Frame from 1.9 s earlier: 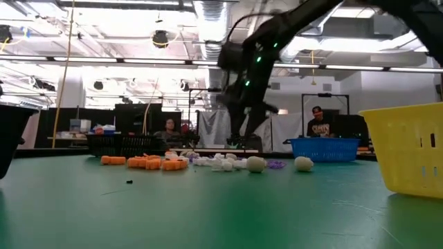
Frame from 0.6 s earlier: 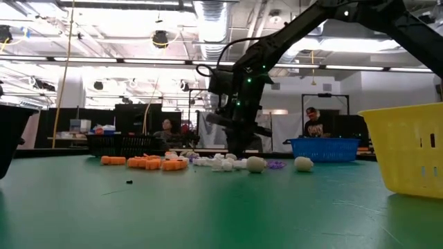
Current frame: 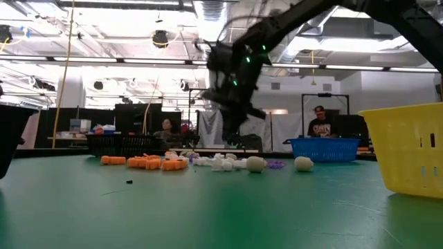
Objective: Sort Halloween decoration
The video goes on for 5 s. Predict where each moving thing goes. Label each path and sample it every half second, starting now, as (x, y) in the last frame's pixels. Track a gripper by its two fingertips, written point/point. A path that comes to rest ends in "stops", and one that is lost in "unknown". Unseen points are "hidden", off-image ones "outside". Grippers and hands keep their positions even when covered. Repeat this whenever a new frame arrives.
black toy spider: (227, 143) (179, 102) (160, 96) (145, 107) hidden hidden hidden hidden hidden hidden hidden
robot's right gripper: (220, 137)/(221, 137) (178, 98)/(178, 98) (164, 86)/(165, 86) (143, 108)/(144, 109) (136, 125)/(138, 126) (139, 117)/(148, 123) (221, 90)/(225, 95) (231, 107)/(236, 112) (213, 146)/(220, 148) (215, 164)/(222, 165) (220, 164)/(221, 164)

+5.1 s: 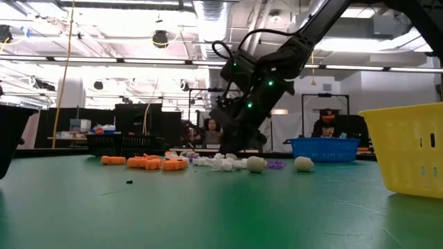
robot's right gripper: (220, 160)/(222, 160) (203, 111)/(205, 112) (144, 85)/(145, 86) (118, 101)/(120, 103) (133, 108)/(145, 117) (202, 113)/(207, 119) (193, 152)/(198, 153) (196, 160)/(200, 160) (202, 152)/(203, 152) (210, 126)/(211, 127) (221, 147)/(225, 150)

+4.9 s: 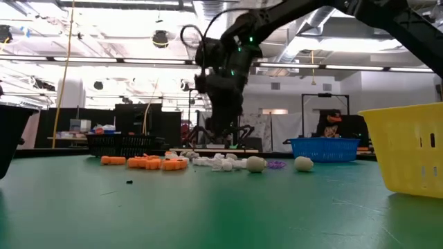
robot's right gripper: (214, 136)/(219, 140) (219, 164)/(224, 163) (220, 163)/(221, 162) (212, 147)/(212, 147) (200, 133)/(204, 134) (197, 152)/(202, 149) (197, 154)/(201, 153) (199, 154)/(202, 153) (203, 159)/(203, 159) (194, 134)/(195, 134) (201, 154)/(207, 153)

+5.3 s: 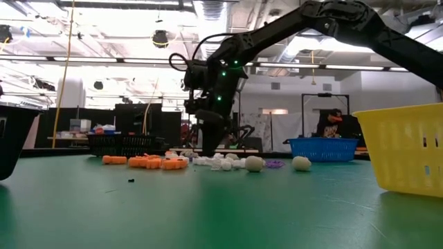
small white skull: (185, 155) (185, 155) (185, 155) (185, 155) (173, 155) (162, 154) stops
robot's left gripper: outside outside (191, 75)/(191, 75) (199, 145)/(199, 145) (222, 156)/(222, 156) (239, 106)/(239, 106) outside outside outside stops
robot's right gripper: (205, 155)/(210, 154) (208, 87)/(213, 93) outside outside outside outside (272, 95)/(273, 98) (277, 161)/(272, 157) (275, 173)/(271, 169) (276, 173)/(276, 172) (304, 135)/(304, 135)

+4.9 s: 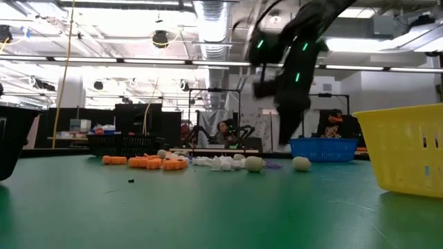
robot's right gripper: (282, 144)/(282, 144) (413, 131)/(413, 127) outside outside outside (412, 142)/(414, 141) outside (435, 161)/(436, 161) outside (436, 105)/(437, 105) outside

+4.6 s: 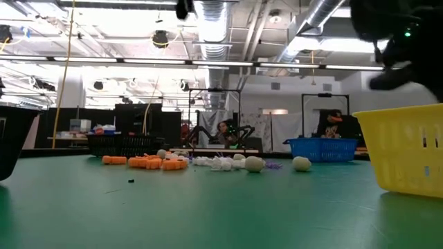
robot's left gripper: outside outside outside outside outside outside (209, 3)/(209, 3) (209, 3)/(209, 3) (209, 3)/(209, 3) (209, 3)/(209, 3) outside
robot's right gripper: outside outside outside outside outside (429, 168)/(429, 168) (442, 152)/(442, 152) outside outside (405, 171)/(405, 171) (344, 142)/(350, 138)

